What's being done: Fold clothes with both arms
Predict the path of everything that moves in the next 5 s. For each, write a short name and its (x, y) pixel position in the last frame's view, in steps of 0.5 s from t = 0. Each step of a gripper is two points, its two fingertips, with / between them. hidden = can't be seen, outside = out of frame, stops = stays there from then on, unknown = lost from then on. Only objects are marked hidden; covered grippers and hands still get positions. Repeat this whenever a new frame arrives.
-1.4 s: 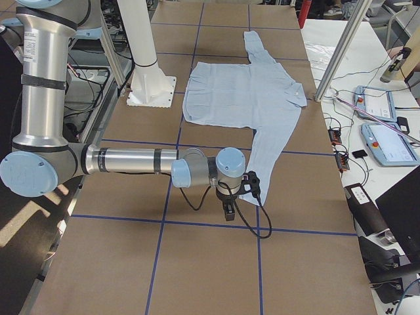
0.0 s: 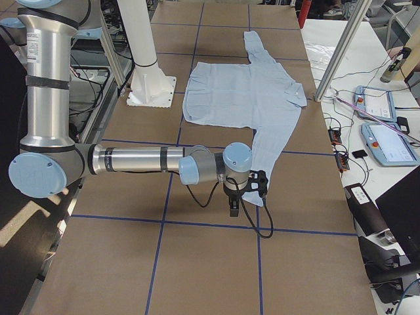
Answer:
robot's right gripper: (233, 190)/(233, 212) (236, 189)/(237, 211) (244, 189)/(244, 210) (254, 185)/(256, 205) (256, 192)/(258, 209) (259, 196)/(263, 212) (258, 197)/(262, 212) (259, 197)/(262, 211) (259, 203)/(260, 207) (260, 196)/(261, 197) (261, 162)/(261, 163)

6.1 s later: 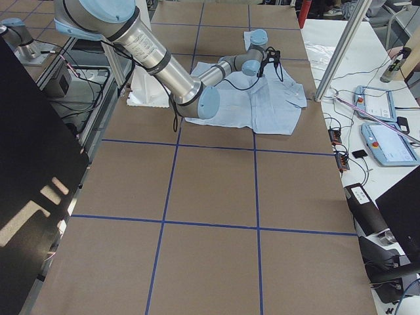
robot's left gripper: outside outside outside outside outside/(243, 4) (246, 20)/(246, 24) (246, 26)/(246, 30) (246, 28)/(246, 32) (245, 29)/(245, 33) (244, 30)/(244, 34) (245, 34)/(245, 35)
robot's right gripper: (261, 74)/(261, 74) (258, 62)/(258, 62) (257, 60)/(256, 64) (255, 51)/(252, 64) (256, 64)/(252, 77) (254, 79)/(250, 93) (253, 83)/(249, 97) (253, 85)/(248, 99) stops

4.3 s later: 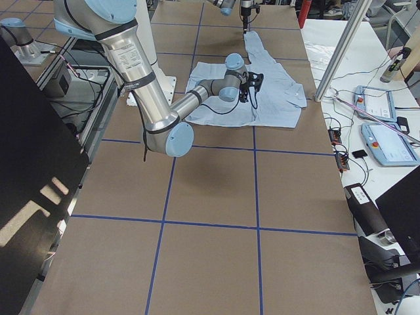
robot's left gripper: (244, 30)/(245, 34) (244, 33)/(245, 35) (247, 35)/(247, 35) (260, 35)/(260, 35) (261, 57)/(261, 57) (264, 82)/(264, 82) (262, 88)/(262, 88) (258, 86)/(262, 87) (245, 69)/(249, 70) (238, 58)/(239, 59) (237, 53)/(238, 55)
robot's right gripper: (252, 87)/(247, 101) (252, 87)/(247, 101) (251, 87)/(247, 101) (251, 89)/(246, 103) (252, 102)/(249, 117) (252, 113)/(249, 129) (253, 118)/(250, 134) (254, 118)/(250, 134) (240, 108)/(234, 123) (208, 103)/(200, 115) (194, 112)/(186, 123)

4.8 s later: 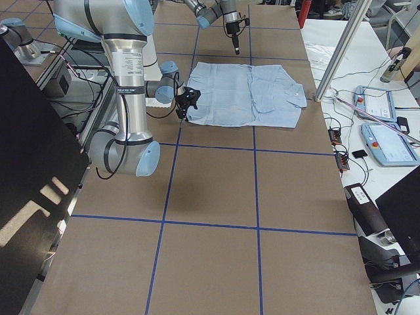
light blue shirt: (243, 96) (243, 96) (243, 96) (243, 96) (242, 95) (242, 95) (242, 95) (242, 95) (242, 95) (238, 93) (234, 92)
robot's left gripper: (238, 53)/(238, 55) (237, 53)/(238, 55) (238, 52)/(238, 55) (236, 49)/(236, 51) (229, 46)/(229, 48) (212, 55)/(214, 58) (202, 61)/(205, 65) (200, 62)/(203, 67) (199, 65)/(200, 67) (198, 63)/(198, 63) (193, 56)/(193, 56)
robot's right gripper: (196, 110)/(188, 121) (194, 115)/(186, 125) (192, 120)/(189, 123) (190, 118)/(190, 118) (188, 119)/(188, 119) (187, 118)/(187, 118) (187, 118)/(187, 118) (186, 117)/(186, 117) (186, 116)/(186, 116) (187, 115)/(186, 115) (182, 108)/(182, 108)

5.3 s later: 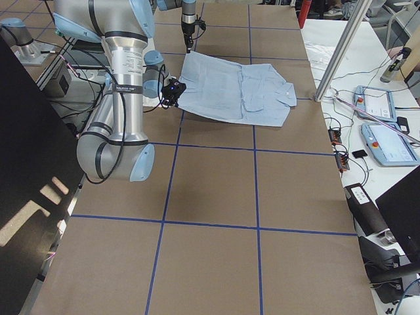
light blue shirt: (232, 91) (235, 90) (237, 90) (246, 91) (254, 92) (257, 93) (259, 94) stops
robot's left gripper: (189, 54)/(189, 54) (192, 52)/(192, 52) (214, 40)/(214, 40) (227, 31)/(227, 31) (242, 39)/(242, 39) (257, 45)/(257, 45) (266, 52)/(266, 52) (270, 56)/(270, 56) (272, 58)/(272, 58) (272, 56)/(274, 58) (271, 54)/(273, 56)
robot's right gripper: (178, 107)/(177, 107) (185, 104)/(185, 104) (206, 91)/(206, 91) (226, 85)/(226, 85) (245, 91)/(245, 91) (262, 99)/(262, 99) (274, 108)/(274, 108) (279, 116)/(278, 116) (279, 118)/(278, 118) (280, 108)/(275, 112) (259, 110)/(252, 116)

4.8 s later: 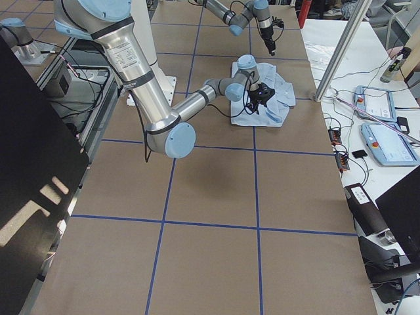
light blue shirt: (261, 94) (261, 94) (261, 94) (261, 94) (261, 94) (261, 94) (261, 94) (261, 94) (261, 94) (250, 99) (236, 105)
robot's right gripper: (267, 107)/(260, 113) (250, 116)/(243, 122) (246, 120)/(239, 126) (240, 123)/(238, 125) (237, 122)/(237, 122) (236, 121)/(236, 121) (238, 119)/(232, 124) (238, 120)/(231, 126) (235, 122)/(235, 122) (230, 119)/(230, 119) (195, 117)/(195, 117)

